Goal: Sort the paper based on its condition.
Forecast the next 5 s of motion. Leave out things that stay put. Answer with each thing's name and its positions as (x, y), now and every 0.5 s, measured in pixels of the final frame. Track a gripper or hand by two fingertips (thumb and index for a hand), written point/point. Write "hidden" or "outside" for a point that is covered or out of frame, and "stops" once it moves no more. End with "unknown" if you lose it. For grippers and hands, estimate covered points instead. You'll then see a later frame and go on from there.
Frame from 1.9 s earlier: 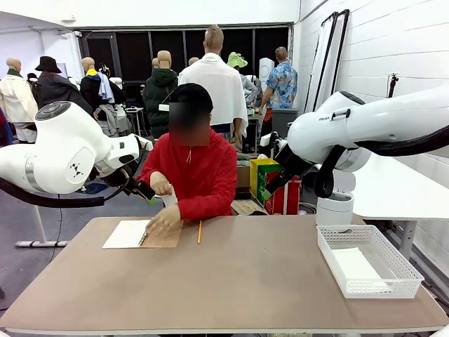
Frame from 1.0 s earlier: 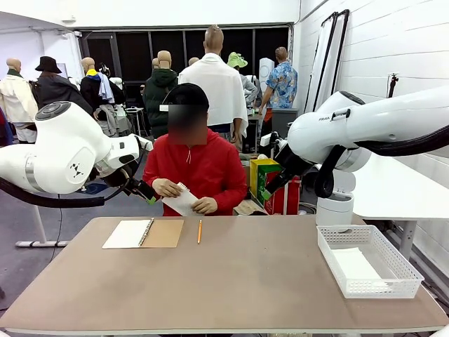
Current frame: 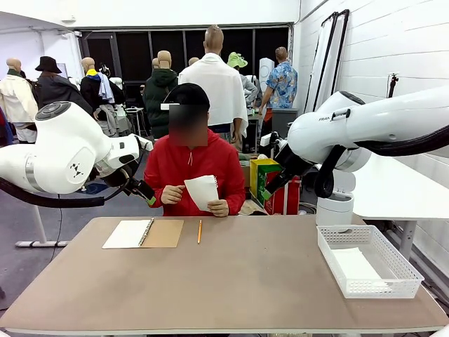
white torn sheet of paper: (203, 192) (200, 193) (197, 190) (195, 187) (204, 191) (216, 196) (225, 200) stops
hand on the left: (184, 187)/(182, 192) (183, 192)/(182, 201) (179, 191)/(180, 202) (175, 190)/(177, 203) (176, 194)/(176, 205) (177, 199)/(177, 209) (178, 203)/(177, 211) (179, 205)/(178, 211) stops
hand on the right: (213, 199)/(208, 204) (212, 199)/(206, 204) (212, 195)/(205, 201) (211, 192)/(205, 198) (219, 193)/(212, 199) (228, 194)/(221, 202) (235, 194)/(228, 204) stops
robot's right gripper: (279, 187)/(265, 197) (279, 187)/(265, 197) (279, 187)/(265, 197) (279, 187)/(265, 197) (279, 187)/(265, 197) (279, 187)/(265, 197) (280, 187)/(265, 197) (290, 191)/(269, 187) (286, 197)/(268, 182) (286, 198)/(268, 183) (282, 202)/(265, 183)

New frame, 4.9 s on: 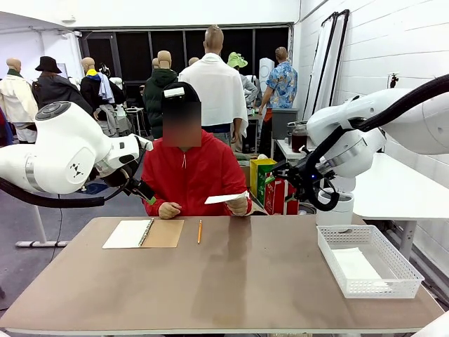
white torn sheet of paper: (227, 198) (228, 197) (229, 198) (230, 199) (230, 201) (231, 200) (231, 201) (241, 194) (267, 198) (286, 206) (294, 209)
hand on the left: (181, 207)/(180, 211) (181, 207)/(180, 211) (181, 207)/(180, 211) (181, 207)/(180, 211) (181, 207)/(180, 211) (181, 207)/(180, 211) (181, 207)/(180, 211) (181, 207)/(180, 211) (181, 207)/(180, 211) (177, 203)/(175, 208) (165, 207)/(163, 211)
hand on the right: (235, 194)/(227, 201) (236, 194)/(227, 201) (236, 194)/(227, 202) (236, 196)/(228, 204) (236, 196)/(229, 205) (236, 197)/(228, 205) (234, 193)/(227, 206) (226, 199)/(221, 211) (205, 208)/(207, 216) (193, 215)/(199, 219) (182, 216)/(185, 222)
robot's right gripper: (284, 200)/(267, 183) (269, 200)/(257, 178) (258, 201)/(250, 177) (250, 206)/(242, 182) (246, 205)/(240, 188) (242, 200)/(240, 195) (239, 197)/(239, 197) (243, 189)/(243, 189) (276, 188)/(276, 187) (296, 199)/(296, 199) (295, 199)/(295, 199)

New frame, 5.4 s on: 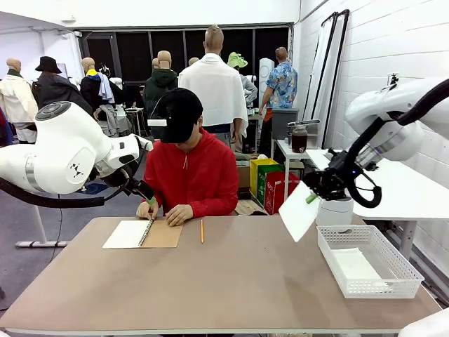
white torn sheet of paper: (300, 211) (330, 227) (336, 233) (343, 239) (350, 246) (353, 253) (354, 256) (362, 258) (369, 258) (379, 251) (368, 256)
hand on the left: (153, 216)/(150, 219) (157, 215)/(154, 218) (161, 210)/(159, 214) (166, 206)/(164, 211) (168, 202)/(165, 208) (168, 203)/(164, 208) (165, 208)/(163, 213) (147, 221)/(142, 225) (147, 222)/(143, 226) (153, 215)/(148, 218) (155, 213)/(150, 217)
hand on the right: (166, 216)/(168, 224) (164, 217)/(165, 225) (164, 217)/(165, 225) (164, 217)/(165, 225) (165, 212)/(164, 219) (167, 204)/(167, 209) (170, 207)/(174, 210) (173, 213)/(172, 218) stops
robot's right gripper: (307, 203)/(306, 202) (335, 217)/(335, 217) (344, 230)/(344, 229) (354, 237)/(354, 237) (364, 242)/(363, 242) (364, 251)/(364, 251) (363, 255)/(363, 255) (377, 258)/(362, 253) (391, 255)/(361, 247) (391, 245)/(359, 238) (383, 240)/(352, 234)

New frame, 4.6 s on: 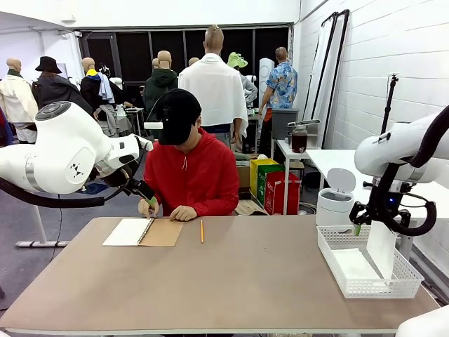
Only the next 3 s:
white torn sheet of paper: (382, 249) (365, 257) (348, 265) (352, 265) stops
hand on the right: (172, 214)/(170, 220) (172, 214)/(169, 220) (172, 214)/(169, 220) (172, 214)/(169, 220) (172, 214)/(170, 220) (165, 215)/(163, 222) (161, 216)/(157, 223)
robot's right gripper: (389, 242)/(358, 236) (382, 241)/(351, 235) (363, 249)/(334, 240) (362, 247)/(333, 239) stops

